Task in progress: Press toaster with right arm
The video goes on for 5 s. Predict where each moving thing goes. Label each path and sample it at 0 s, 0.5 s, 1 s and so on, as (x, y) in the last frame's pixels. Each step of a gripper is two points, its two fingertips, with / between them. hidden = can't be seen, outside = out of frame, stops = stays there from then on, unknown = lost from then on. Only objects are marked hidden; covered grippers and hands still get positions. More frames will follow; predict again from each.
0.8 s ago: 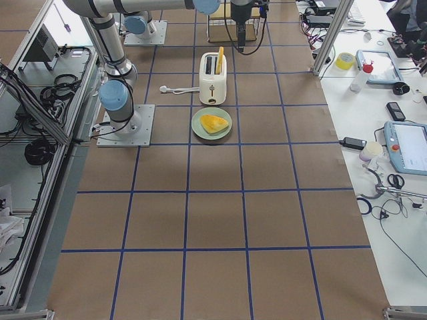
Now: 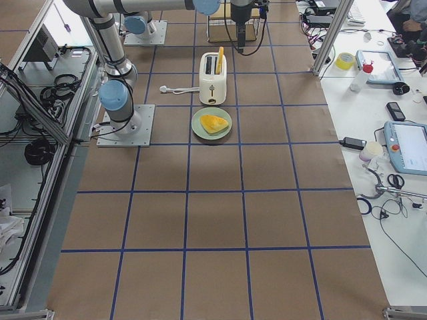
robot gripper: (241, 52)/(241, 51) (231, 62)/(231, 61) (222, 72)/(221, 71) (216, 80)/(215, 79) (213, 86)/(211, 86) (213, 88)/(211, 88) (213, 90)/(211, 90) (213, 91)/(211, 91) (213, 93)/(211, 93) (213, 95)/(211, 95) (213, 91)/(211, 91)

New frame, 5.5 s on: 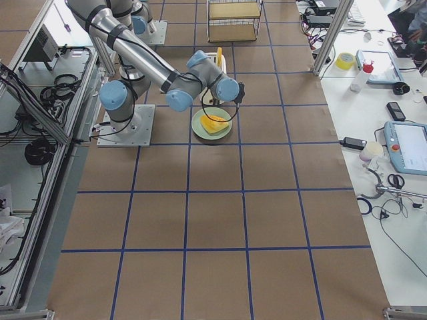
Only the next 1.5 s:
robot gripper: (213, 85)/(211, 85) (218, 73)/(216, 73) (222, 62)/(222, 61) (233, 62)/(232, 61)

